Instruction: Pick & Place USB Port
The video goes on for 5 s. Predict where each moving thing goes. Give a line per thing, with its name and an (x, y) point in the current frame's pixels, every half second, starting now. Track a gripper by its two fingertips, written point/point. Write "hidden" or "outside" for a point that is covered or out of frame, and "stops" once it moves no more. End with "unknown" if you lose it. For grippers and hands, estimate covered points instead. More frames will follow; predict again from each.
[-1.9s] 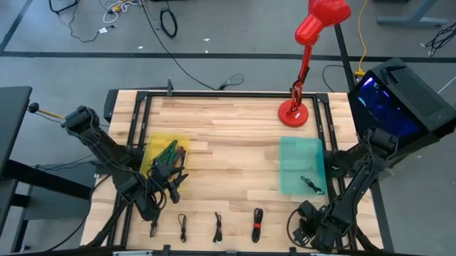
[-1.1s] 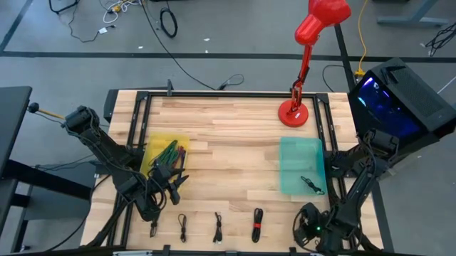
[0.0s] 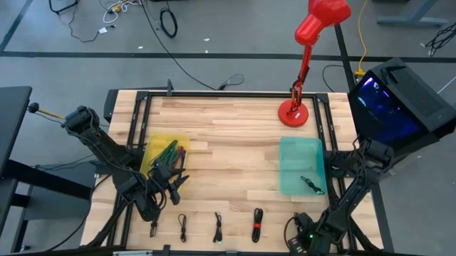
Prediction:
robot's right gripper: (299, 246)/(302, 245) (296, 241)/(300, 238) (296, 232)/(299, 230) (298, 232)/(300, 231) (298, 232)/(299, 231) (298, 231)/(300, 230) (295, 229)/(301, 226) (300, 229)/(300, 229) (305, 209)/(305, 209) (312, 166)/(312, 166) (308, 157)/(312, 157)

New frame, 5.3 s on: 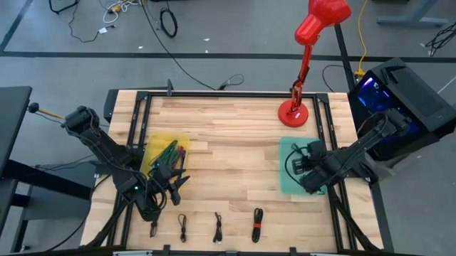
black cable with red strap: (257, 225) (257, 225) (257, 225) (257, 225) (257, 225) (256, 227) (256, 226) (258, 215) (278, 182) (298, 161) (294, 163)
robot's right gripper: (304, 159)/(311, 157) (270, 187)/(274, 184) (262, 219)/(265, 216) (261, 221)/(263, 219) (259, 223)/(261, 220) (256, 220)/(259, 218) (256, 222)/(256, 221) (256, 213)/(256, 213) (275, 175)/(275, 175) (301, 158)/(301, 158) (299, 156)/(304, 155)

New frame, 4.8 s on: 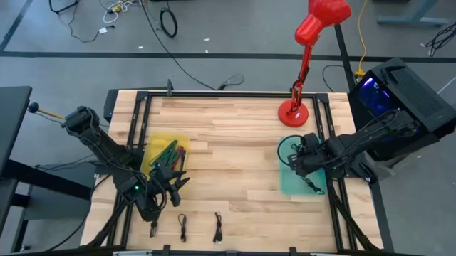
bundled black USB cable: (154, 225) (154, 225) (154, 225) hidden hidden hidden hidden hidden hidden (174, 226) (189, 201)
robot's left gripper: (187, 172)/(190, 178) (188, 175)/(191, 181) (176, 196)/(179, 201) (157, 213)/(161, 217) (147, 224)/(150, 227) (151, 221)/(154, 224) (150, 210)/(154, 213) (153, 210)/(157, 213) (160, 216)/(160, 216) (178, 216)/(179, 216) (195, 188)/(195, 188)
robot's right gripper: (300, 156)/(301, 156) (273, 168)/(278, 165) (259, 174)/(262, 169) (261, 171)/(263, 167) (260, 170)/(262, 166) (258, 169)/(261, 165) (258, 168)/(261, 164) (258, 168)/(261, 164) (258, 167)/(261, 164) (250, 171)/(252, 167) (240, 187)/(240, 181)

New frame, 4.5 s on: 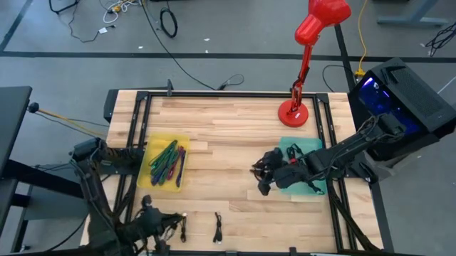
bundled black USB cable: (174, 226) (189, 201) (204, 175) (210, 188) (217, 176) (216, 170) (215, 179) (221, 177) (223, 173) (225, 173) (227, 172)
robot's left gripper: (178, 216)/(179, 216) (195, 188)/(195, 188) (204, 168)/(204, 168) (225, 193)/(225, 193) (227, 163)/(227, 163) (221, 162)/(221, 162) (216, 172)/(216, 172) (222, 169)/(222, 169) (223, 164)/(223, 165) (233, 170)/(233, 170) (236, 167)/(236, 168)
robot's right gripper: (250, 171)/(252, 167) (240, 187)/(240, 181) (231, 186)/(230, 180) (230, 188)/(230, 183) (232, 191)/(231, 186) (231, 183)/(231, 178) (227, 181)/(226, 175) stops

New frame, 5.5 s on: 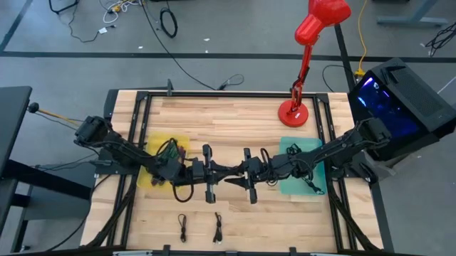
robot's left gripper: (236, 171)/(236, 171) (234, 169)/(234, 170) (233, 168)/(233, 168) (232, 168)/(232, 169) (229, 166)/(229, 166) (230, 165)/(230, 165) (230, 165)/(230, 165) (230, 165)/(230, 165) (224, 157)/(226, 160) (214, 166)/(215, 170) (196, 182)/(198, 186)
robot's right gripper: (224, 179)/(224, 173) (224, 175)/(224, 169) (224, 171)/(224, 165) (226, 175)/(225, 169) (225, 173)/(224, 163) (226, 177)/(224, 166) (227, 180)/(225, 169) (225, 169)/(225, 168) (228, 166)/(228, 165) (253, 163)/(253, 162) (285, 164)/(285, 163)

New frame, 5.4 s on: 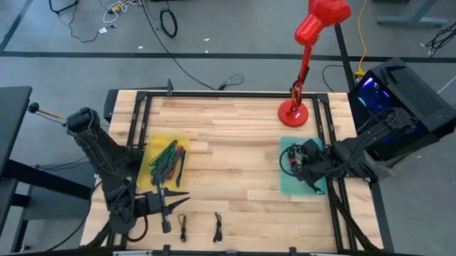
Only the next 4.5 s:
looped black USB cable: (182, 228) (182, 228) (182, 228) (182, 228) (182, 228) (182, 228) (194, 225) (216, 196) (232, 185) (238, 185)
robot's left gripper: (189, 193)/(190, 198) (185, 200)/(185, 204) (186, 215)/(186, 218) (177, 218)/(179, 222) (175, 215)/(178, 220) (178, 215)/(182, 220) (190, 215)/(190, 216) (211, 190)/(211, 190) (228, 176)/(229, 176) (234, 177)/(234, 177)
robot's right gripper: (302, 163)/(303, 163) (298, 171)/(307, 166) (262, 189)/(262, 181) (255, 193)/(256, 184) (254, 193)/(254, 184) (254, 193)/(254, 184) (253, 191)/(254, 182) (244, 200)/(242, 190) (238, 194)/(237, 184) (235, 185)/(235, 175)

